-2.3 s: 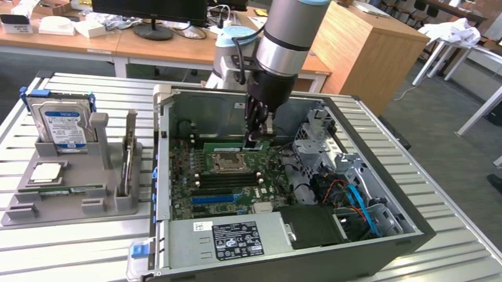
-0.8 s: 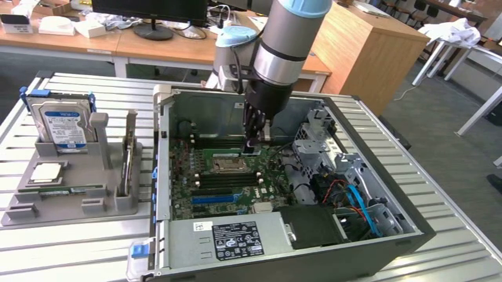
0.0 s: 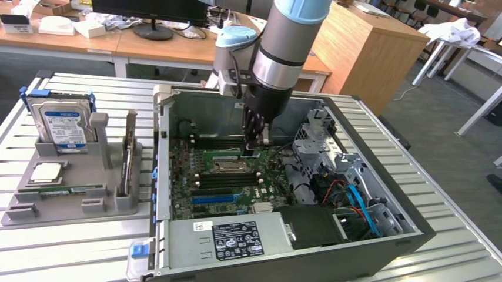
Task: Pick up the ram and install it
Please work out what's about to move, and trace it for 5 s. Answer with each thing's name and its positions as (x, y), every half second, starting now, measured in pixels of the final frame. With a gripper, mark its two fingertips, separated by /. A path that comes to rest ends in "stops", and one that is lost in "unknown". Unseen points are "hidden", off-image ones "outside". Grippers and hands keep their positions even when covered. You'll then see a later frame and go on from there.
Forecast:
green RAM stick: (235, 156) (234, 157) (234, 159) (233, 161) (233, 162) (232, 164) stops
black robot gripper: (248, 156)/(248, 153) (248, 157)/(248, 154) (247, 159)/(247, 155) (246, 161)/(246, 157) (245, 162)/(245, 159) (245, 164)/(245, 161) stops

